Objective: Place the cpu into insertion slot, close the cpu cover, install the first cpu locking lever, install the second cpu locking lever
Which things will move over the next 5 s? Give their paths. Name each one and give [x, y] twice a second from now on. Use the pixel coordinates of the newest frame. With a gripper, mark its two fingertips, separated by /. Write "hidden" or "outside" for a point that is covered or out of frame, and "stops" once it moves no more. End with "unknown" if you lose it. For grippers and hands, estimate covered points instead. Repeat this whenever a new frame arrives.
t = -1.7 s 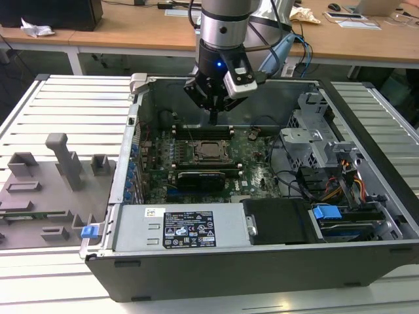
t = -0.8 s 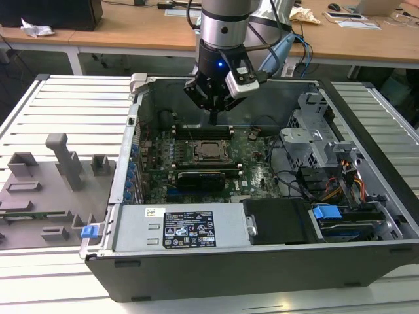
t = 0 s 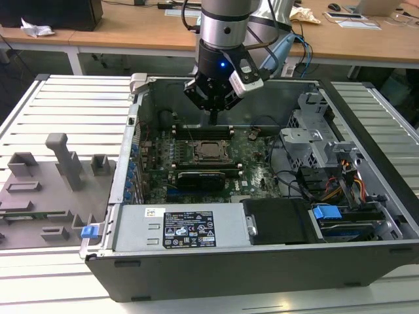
gripper: [212, 124]/[212, 124] [211, 124]/[210, 124] [209, 124]/[209, 124] [208, 125]/[207, 125] [206, 125]/[206, 125] [204, 126]/[204, 126] [202, 126]/[201, 126] [201, 126]/[200, 126] [199, 126]/[199, 126] [197, 127]/[197, 127] [194, 127]/[194, 127]

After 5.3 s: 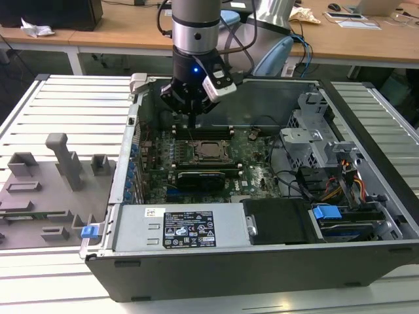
gripper: [192, 128]/[191, 128] [190, 128]/[190, 128] [190, 128]/[190, 128] [187, 129]/[186, 129] [182, 130]/[182, 130] [182, 129]/[182, 129] [179, 127]/[179, 127] [180, 126]/[180, 126] [180, 127]/[180, 127] [182, 127]/[181, 127] [184, 127]/[184, 127]

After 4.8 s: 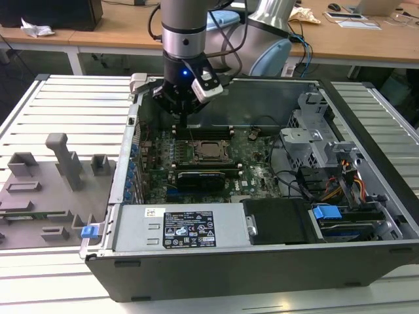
metal CPU locking lever: [190, 130] [191, 130] [193, 130] [202, 132] [205, 134] stops
gripper: [183, 127]/[183, 127] [185, 127]/[185, 127] [188, 127]/[188, 127] [193, 127]/[192, 127] [199, 128]/[198, 128] [200, 128]/[200, 129] [201, 130]/[201, 130] [201, 131]/[201, 131] [201, 134]/[201, 134] stops

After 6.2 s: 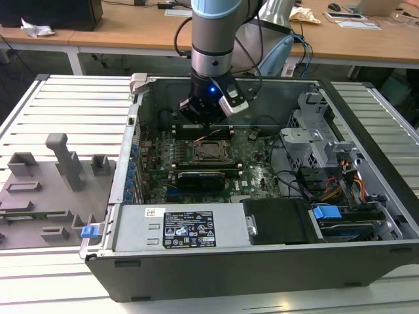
gripper: [205, 135]/[205, 135] [207, 134]/[207, 134] [211, 134]/[211, 134] [214, 133]/[214, 133] [215, 135]/[215, 135] [216, 136]/[215, 136] [216, 136]/[215, 136] stops

